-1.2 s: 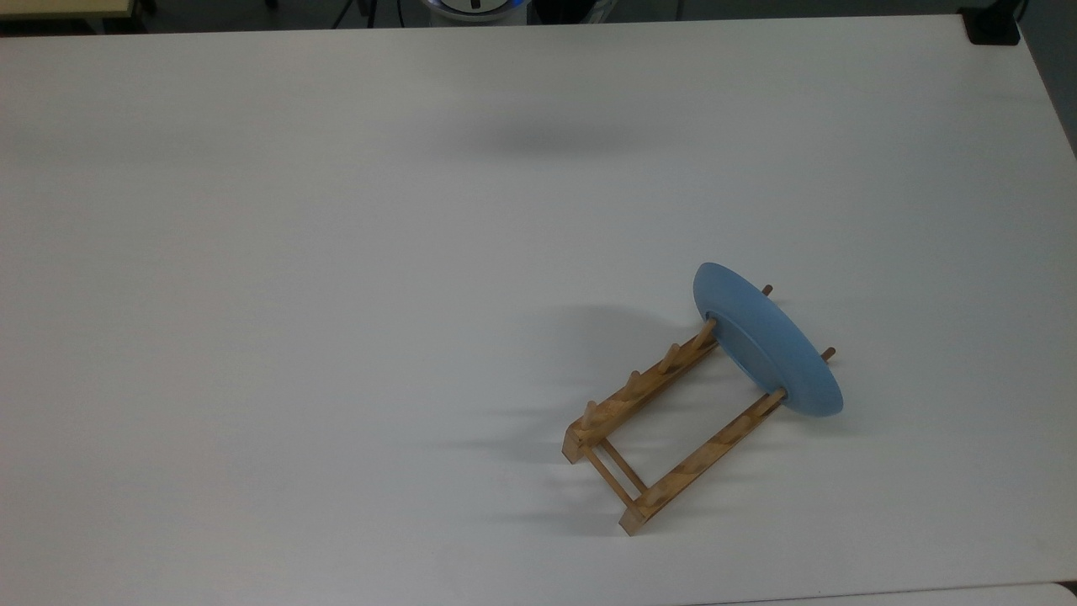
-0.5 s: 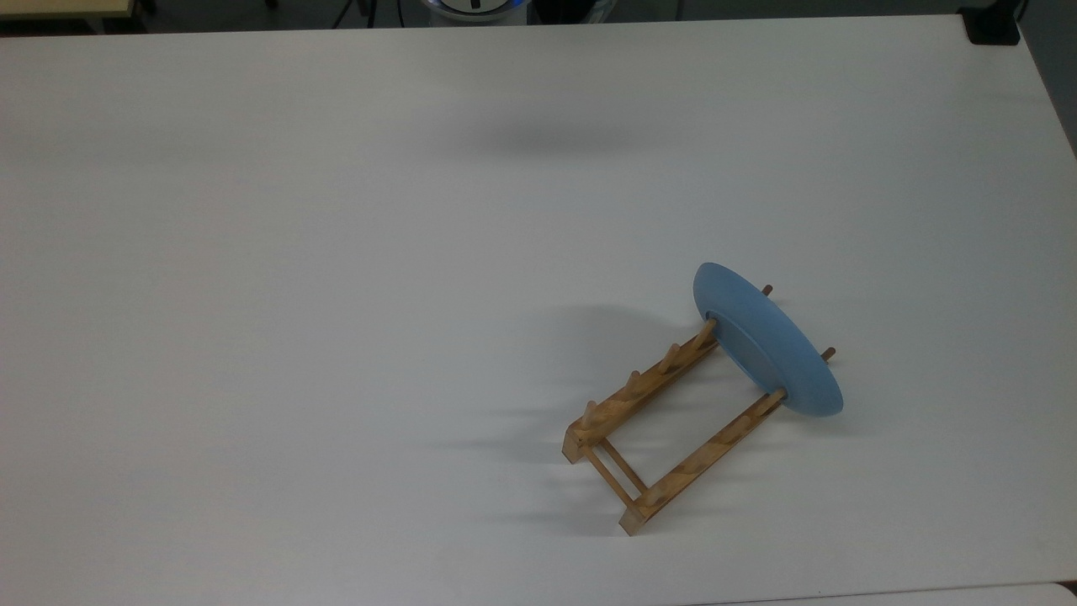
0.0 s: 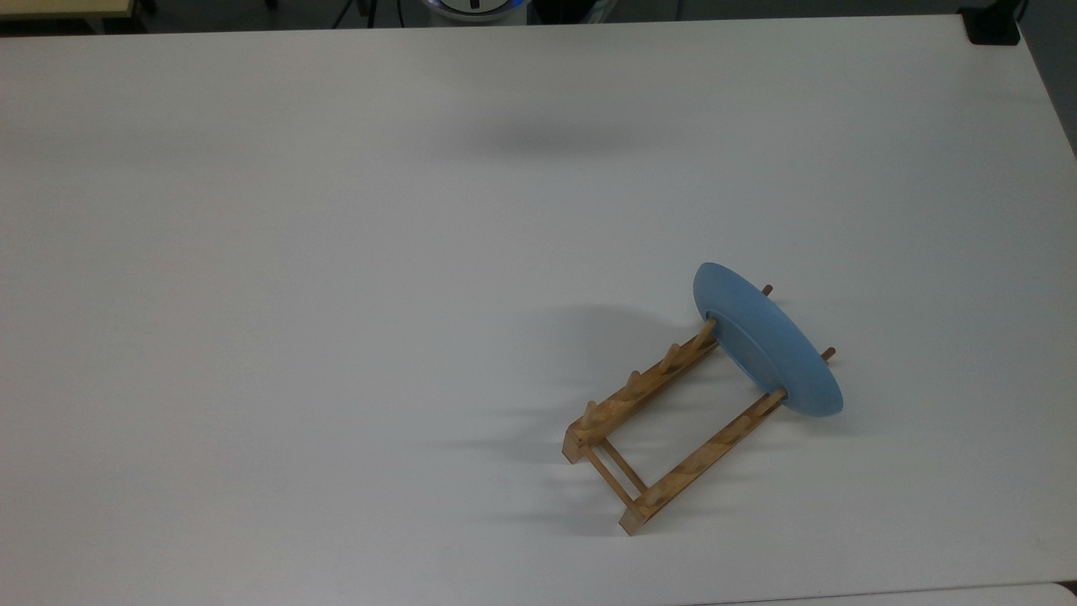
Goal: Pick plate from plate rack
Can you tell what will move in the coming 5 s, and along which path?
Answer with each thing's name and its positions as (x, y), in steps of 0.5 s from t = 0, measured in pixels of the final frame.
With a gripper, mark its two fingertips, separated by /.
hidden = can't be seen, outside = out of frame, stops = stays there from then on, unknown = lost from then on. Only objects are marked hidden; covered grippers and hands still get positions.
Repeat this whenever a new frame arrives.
blue plate: (767, 338) (767, 338) (767, 338) (767, 338) (767, 338) (767, 338) (777, 349) (776, 321) (724, 220) (586, 103) (484, 123)
gripper: (371, 10)/(472, 4) (394, 65)/(488, 43) (514, 120)/(612, 102) (623, 195)/(717, 189) (672, 265)/(761, 268) (696, 300)/(759, 305) (727, 305)/(735, 306) (731, 293)/(739, 293) (674, 166)/(683, 166) (521, 49)/(530, 47) (388, 85)/(395, 82)

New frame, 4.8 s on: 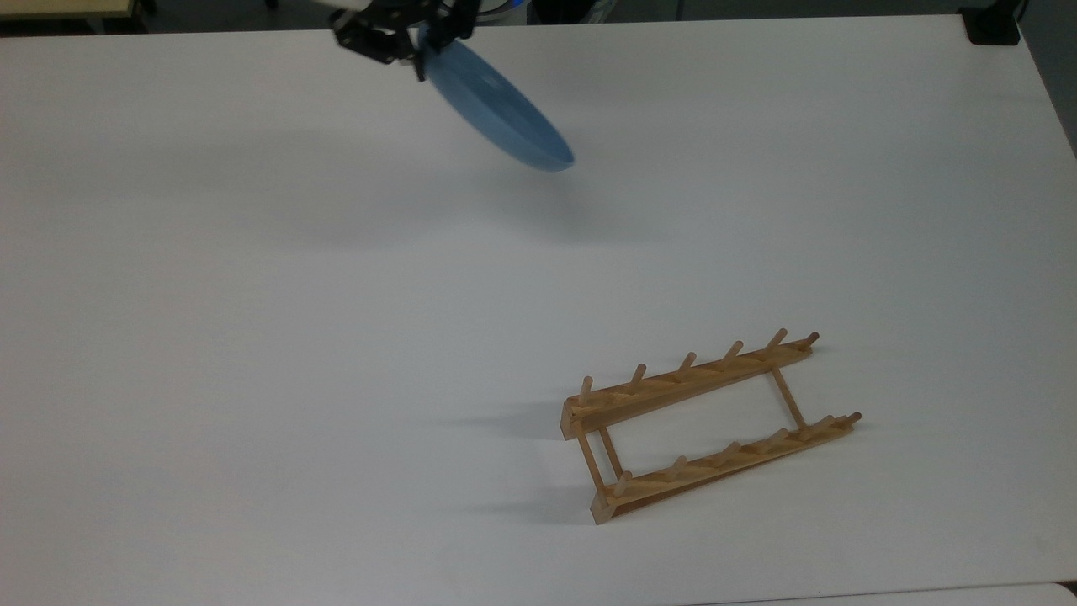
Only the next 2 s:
blue plate: (496, 103) (466, 154) (454, 186) (439, 194) (433, 217)
gripper: (428, 73)/(436, 70) (380, 136)/(386, 133) (388, 180)/(395, 177) (347, 184)/(409, 165) (322, 113)/(406, 105)

